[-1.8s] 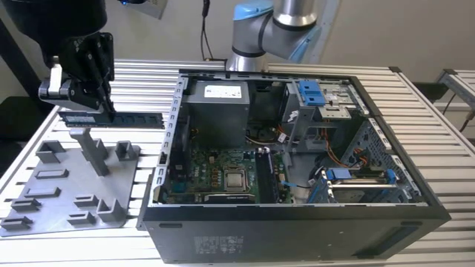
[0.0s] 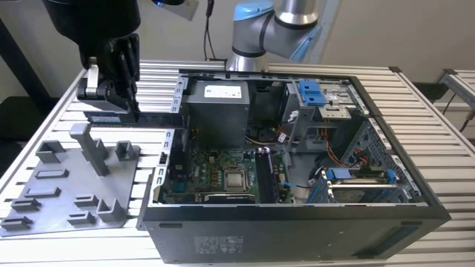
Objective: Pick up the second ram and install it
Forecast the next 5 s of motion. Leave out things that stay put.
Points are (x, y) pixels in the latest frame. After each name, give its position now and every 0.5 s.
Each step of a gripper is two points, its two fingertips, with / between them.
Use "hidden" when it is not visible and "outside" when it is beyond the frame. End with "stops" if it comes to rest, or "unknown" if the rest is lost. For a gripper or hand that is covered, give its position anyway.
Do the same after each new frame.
RAM stick with white label: (135, 119) (146, 120) (156, 120) (167, 120) (178, 120) (188, 120) (198, 120) (204, 120) (212, 120) (219, 120) (226, 120)
gripper: (131, 121)/(130, 123) (138, 121)/(137, 123) (149, 120)/(149, 123) (161, 120)/(161, 123) (172, 120)/(172, 122) (182, 120)/(182, 122) (191, 120)/(191, 122) (200, 120)/(200, 122) (207, 120)/(207, 122) (214, 120)/(214, 122) (220, 120)/(220, 122)

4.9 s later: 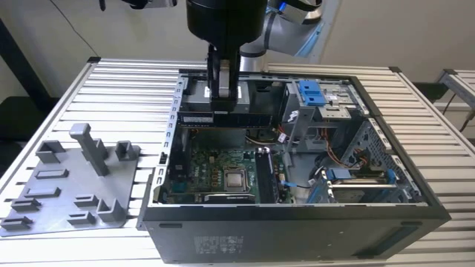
RAM stick with white label: (225, 120) (233, 120) (240, 120) (248, 120) (255, 120) (261, 120) (268, 120) (274, 120) (283, 121) (291, 121) (296, 121)
gripper: (219, 120)/(219, 122) (227, 120)/(227, 122) (234, 120)/(234, 122) (241, 119)/(242, 122) (248, 119)/(248, 122) (255, 119)/(255, 121) (261, 119)/(262, 121) (269, 119)/(269, 121) (277, 119)/(277, 121) (284, 119)/(285, 121) (290, 119)/(291, 121)

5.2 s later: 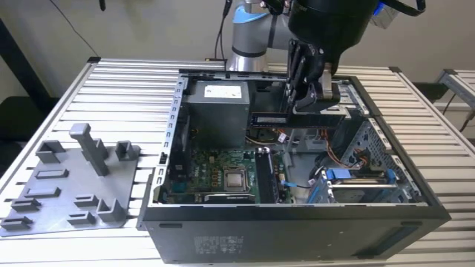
RAM stick with white label: (298, 121) (298, 121) (298, 120) (299, 120) (299, 119) (298, 115) (296, 111) (295, 107) (294, 103) (292, 99) (291, 95)
gripper: (292, 119)/(292, 121) (294, 119)/(294, 121) (294, 119)/(295, 121) (294, 119)/(295, 121) (294, 118)/(294, 120) (292, 114)/(293, 116) (291, 110)/(291, 112) (289, 105)/(290, 107) (288, 102)/(289, 103) (287, 97)/(287, 99) (285, 93)/(286, 95)

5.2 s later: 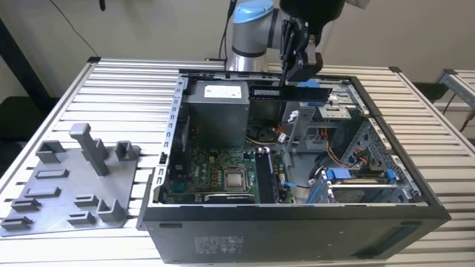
RAM stick with white label: (290, 94) (289, 91) (287, 88) (286, 84) (285, 81) stops
gripper: (285, 92)/(285, 94) (284, 89)/(284, 90) (283, 86)/(283, 88) (282, 83)/(282, 85) (280, 80)/(281, 81) stops

